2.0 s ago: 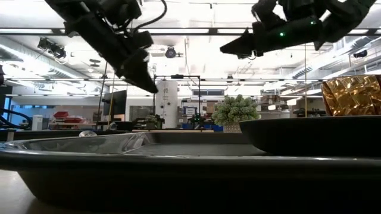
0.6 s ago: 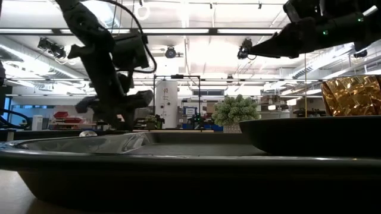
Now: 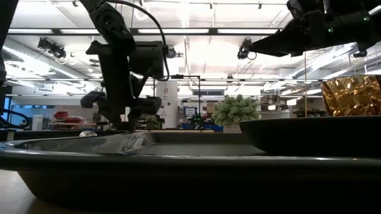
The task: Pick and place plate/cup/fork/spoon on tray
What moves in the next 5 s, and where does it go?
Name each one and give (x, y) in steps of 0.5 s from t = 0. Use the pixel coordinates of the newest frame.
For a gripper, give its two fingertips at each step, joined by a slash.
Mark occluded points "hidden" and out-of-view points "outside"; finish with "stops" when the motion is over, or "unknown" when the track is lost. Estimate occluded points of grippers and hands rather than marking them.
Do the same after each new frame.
fork with wooden handle: hidden hidden hidden hidden hidden (163, 106) (178, 108) (202, 112) (211, 130) (226, 138) (227, 152)
robot's left gripper: (122, 130)/(135, 131) (120, 135)/(133, 135) (119, 139)/(131, 139) (123, 141)/(129, 141) (128, 140)/(129, 140) (157, 117)/(159, 116) (181, 110)/(183, 109) (211, 115)/(213, 114) (208, 136)/(210, 135) (225, 136)/(227, 135) (226, 150)/(229, 149)
robot's right gripper: (253, 45)/(250, 48) (255, 40)/(250, 44) (258, 35)/(251, 40) (261, 30)/(252, 36) (262, 30)/(253, 37) (269, 24)/(257, 32) (272, 22)/(259, 30) (291, 12)/(272, 22) (304, 7)/(281, 18) stops

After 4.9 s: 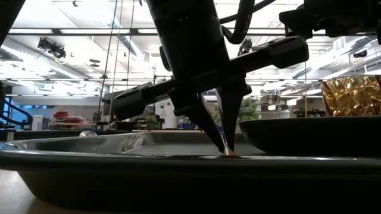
spoon with wooden handle: (87, 136) (87, 136) (87, 136) (87, 136) (87, 136) (87, 136) (87, 136) (87, 136) (89, 136) (101, 133) (114, 129)
robot's left gripper: (226, 150)/(229, 149) (219, 152)/(238, 146) (177, 112)/(191, 110) (133, 99)/(134, 100) (91, 114)/(94, 115) (79, 130)/(99, 130) (83, 139)/(99, 138) (81, 140)/(97, 140) (88, 143)/(95, 144) (91, 143)/(96, 143) (111, 131)/(117, 130)
robot's right gripper: (305, 8)/(282, 19) (305, 8)/(282, 20) (308, 9)/(284, 20) (309, 7)/(285, 19) (309, 7)/(285, 19) (312, 5)/(287, 18) (313, 5)/(287, 18) (316, 3)/(289, 16) outside/(296, 12) outside/(298, 11) outside/(295, 12)

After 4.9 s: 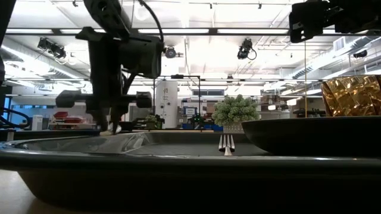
spoon with wooden handle: (110, 131) (129, 118) (146, 109) (166, 108) (178, 109) (170, 114) (166, 117) (171, 128) (177, 138) (181, 146) (181, 146)
robot's left gripper: (107, 134)/(113, 134) (129, 120)/(134, 119) (149, 114)/(155, 111) (170, 125)/(178, 121) (196, 122)/(204, 118) (175, 132)/(185, 128) (176, 135)/(185, 132) (175, 150)/(192, 144) (170, 128)/(194, 120) (245, 63)/(258, 58) (255, 40)/(262, 39)
robot's right gripper: outside/(295, 12) outside/(295, 12) outside/(296, 12) outside/(296, 13) outside/(298, 12) outside/(298, 12) outside/(298, 12) outside/(298, 13) outside/(300, 9) outside outside

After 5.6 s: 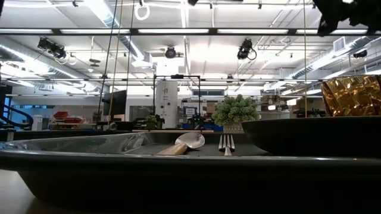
robot's left gripper: outside (197, 13)/(197, 7) outside outside outside (86, 15)/(84, 14) (90, 23)/(90, 22) (91, 33)/(91, 33) (91, 36)/(91, 36) (91, 44)/(91, 44) (91, 44)/(91, 43)
robot's right gripper: outside outside/(308, 13) (323, 0)/(308, 16) (313, 12)/(302, 26) (305, 20)/(298, 33) (295, 31)/(292, 38) (294, 35)/(293, 38) (296, 34)/(296, 35) (300, 30)/(300, 30) (298, 44)/(298, 45) (296, 54)/(296, 54)

